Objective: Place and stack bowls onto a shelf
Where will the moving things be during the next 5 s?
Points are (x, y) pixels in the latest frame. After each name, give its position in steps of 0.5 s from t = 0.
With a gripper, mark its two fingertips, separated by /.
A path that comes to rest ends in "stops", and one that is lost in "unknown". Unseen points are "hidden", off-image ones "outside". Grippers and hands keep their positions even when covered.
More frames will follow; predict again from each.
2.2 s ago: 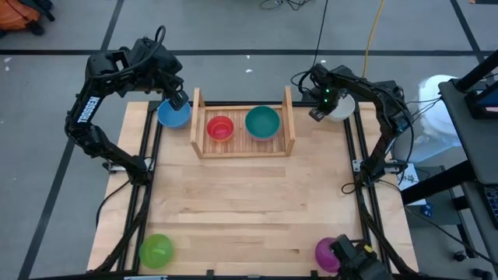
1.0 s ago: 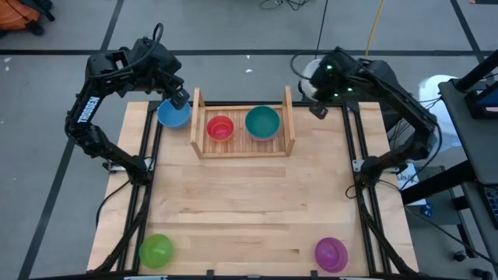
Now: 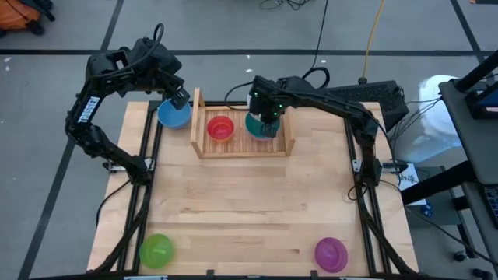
white bowl: (265, 103) (264, 117) stops
robot's left gripper: (183, 82)/(183, 82) (183, 82)/(184, 82) (183, 82)/(184, 82) (183, 82)/(184, 82) (183, 82)/(184, 82) (183, 82)/(184, 82) (188, 88)/(188, 88) (182, 80)/(182, 80) (199, 114)/(199, 115) (202, 143)/(202, 143) (197, 129)/(199, 134)
robot's right gripper: (262, 120)/(262, 120) (263, 130)/(263, 130) (263, 136)/(263, 136) (262, 133)/(262, 133) (264, 136)/(264, 132) (266, 121)/(266, 114) (289, 103)/(290, 95) (294, 102)/(295, 93) (319, 123)/(319, 116) stops

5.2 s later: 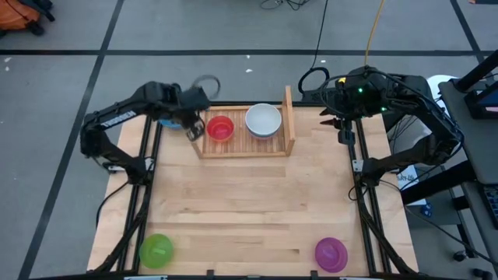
robot's left gripper: (190, 113)/(193, 118) (165, 94)/(171, 95) (166, 90)/(171, 91) (170, 115)/(173, 118) (167, 122)/(170, 125) (174, 110)/(178, 110) (177, 96)/(182, 94) (180, 100)/(184, 98) (178, 98)/(182, 95) (176, 99)/(180, 96) (177, 104)/(181, 101)
robot's right gripper: (320, 122)/(320, 115) (317, 120)/(317, 113) (314, 116)/(314, 109) (313, 115)/(313, 108) (310, 112)/(310, 104) stops

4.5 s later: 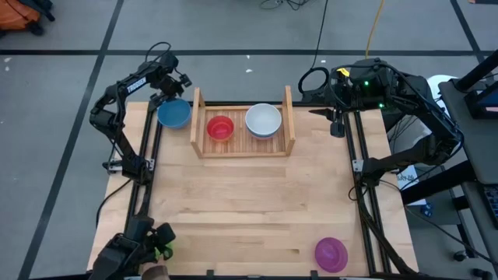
robot's left gripper: (176, 99)/(180, 96) (177, 104)/(181, 101) (177, 104)/(181, 102) (180, 104)/(180, 104) (181, 105)/(182, 105) (187, 108)/(188, 107) (183, 112)/(184, 112) (176, 111)/(177, 111) (170, 116)/(171, 117) (170, 120)/(171, 120) (168, 120)/(170, 122)

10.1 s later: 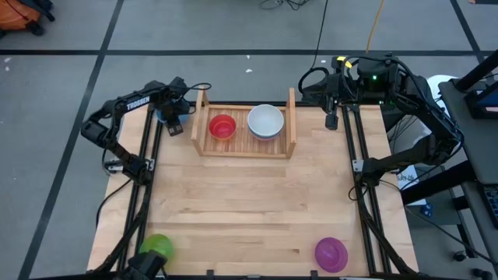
blue bowl: (172, 110) (170, 109) (163, 107) (156, 94) (172, 80) (204, 87) (237, 89) (254, 100) (259, 103) (258, 108) (259, 111)
robot's left gripper: (172, 123)/(173, 126) (174, 122)/(175, 123) (170, 123)/(170, 123) (162, 106)/(162, 106) (174, 98)/(174, 98) (207, 104)/(207, 105) (235, 109)/(235, 109) (252, 118)/(252, 118) (256, 119)/(256, 120) (255, 127)/(255, 128) (256, 129)/(256, 129)
robot's right gripper: (302, 98)/(303, 90) (302, 98)/(303, 90) (302, 98)/(303, 90) (302, 97)/(303, 89) (315, 94)/(316, 86) (332, 94)/(334, 86) (344, 97)/(347, 89) (349, 97)/(351, 89) stops

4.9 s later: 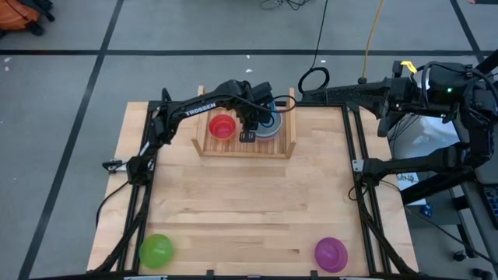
blue bowl: (259, 110) (259, 111) (261, 116) (263, 115) (265, 112) (265, 113) (265, 114) stops

